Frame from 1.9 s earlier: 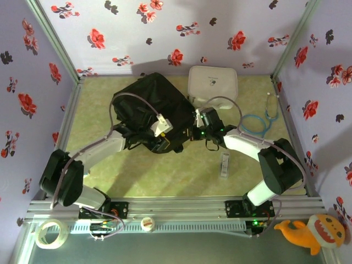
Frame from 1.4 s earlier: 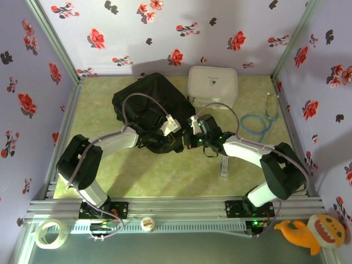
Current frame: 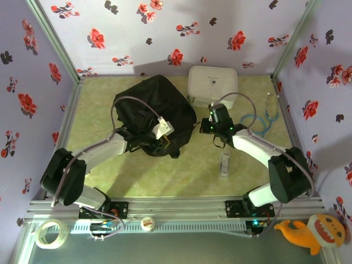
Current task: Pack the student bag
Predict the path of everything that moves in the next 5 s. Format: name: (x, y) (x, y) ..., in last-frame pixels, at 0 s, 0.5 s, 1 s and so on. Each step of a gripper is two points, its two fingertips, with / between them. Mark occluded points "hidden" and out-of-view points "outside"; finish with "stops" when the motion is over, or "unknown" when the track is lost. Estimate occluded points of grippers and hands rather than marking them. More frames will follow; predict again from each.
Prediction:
black backpack: (156, 115) (157, 117) (157, 117) (157, 118) (156, 120) (157, 122) stops
robot's left gripper: (168, 141)/(168, 142) (174, 132)/(180, 139) (183, 131)/(189, 138) (184, 142)/(184, 142) (180, 149)/(180, 149) (170, 148)/(175, 156) (151, 108)/(165, 111) (156, 112)/(164, 111) (162, 115)/(169, 112) (161, 114)/(169, 112) (164, 106)/(173, 105)
robot's right gripper: (204, 123)/(204, 123) (200, 125)/(200, 125) (197, 127)/(197, 127) (201, 125)/(201, 125) (198, 115)/(198, 115) (189, 111)/(199, 113) (185, 115)/(197, 117) (186, 135)/(193, 137) (184, 139)/(191, 141) (185, 135)/(195, 137) (186, 112)/(196, 116)

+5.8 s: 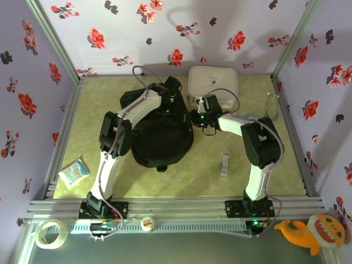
small clear pen case: (224, 164) (224, 164) (224, 164) (224, 164) (224, 164) (224, 166) (225, 166) (226, 155) hidden (208, 131) (195, 129)
robot's left gripper: (167, 114)/(173, 114) (168, 115)/(168, 115) (153, 115)/(153, 115) (132, 121)/(132, 121) (124, 126)/(134, 125) (127, 120)/(142, 118) (136, 128)/(150, 127) (163, 148)/(175, 149) (163, 120)/(175, 120) (152, 112)/(160, 114) (150, 114)/(150, 114)
robot's right gripper: (186, 120)/(188, 121) (188, 121)/(189, 121) (189, 120)/(191, 121) (193, 118)/(193, 118) (200, 114)/(213, 116) (220, 161)/(238, 165) (220, 169)/(229, 171) (223, 157)/(231, 159) (221, 142)/(229, 144) (211, 136)/(219, 138) (193, 136)/(200, 136)

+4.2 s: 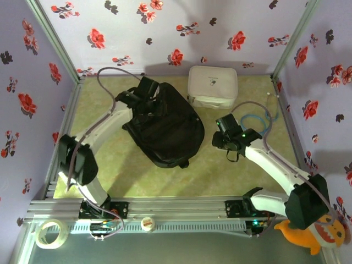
small clear pen case: hidden (208, 131) (186, 128) (178, 131) (171, 133) (168, 128) (165, 118) (164, 117) hidden hidden hidden
robot's left gripper: (153, 110)/(163, 110) (148, 113)/(155, 115) (150, 113)/(150, 113) (149, 108)/(149, 108) (150, 107)/(150, 107) (150, 109)/(150, 109) (150, 109)/(150, 109) (148, 113)/(148, 113) (148, 113)/(148, 113) (146, 113)/(148, 112) (122, 114)/(129, 109)
robot's right gripper: (217, 140)/(225, 142) (205, 136)/(212, 137) (183, 134)/(190, 134) (166, 138)/(173, 136) (170, 144)/(176, 142) (166, 134)/(172, 132) (162, 121)/(170, 120) (166, 122)/(175, 122) (172, 131)/(174, 131) (161, 119)/(164, 118) (156, 130)/(163, 126)

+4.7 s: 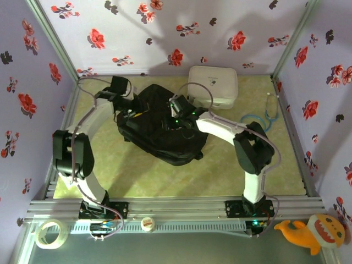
robot's left gripper: (141, 112)/(147, 109) (114, 128)/(121, 122) (109, 136)/(116, 129) (110, 136)/(117, 128) (130, 135)/(136, 129) (148, 135)/(150, 133) (149, 132)/(149, 132) (149, 126)/(149, 126) (113, 115)/(127, 107) (75, 138)/(93, 127) (81, 136)/(100, 129)
robot's right gripper: (165, 124)/(171, 124) (146, 138)/(153, 132) (146, 136)/(150, 132) (149, 131)/(149, 131) (154, 126)/(154, 126) (156, 125)/(156, 125) (179, 103)/(179, 103) (183, 100)/(183, 100) (195, 93)/(216, 94) (249, 121)/(270, 129) (254, 129)/(273, 138)

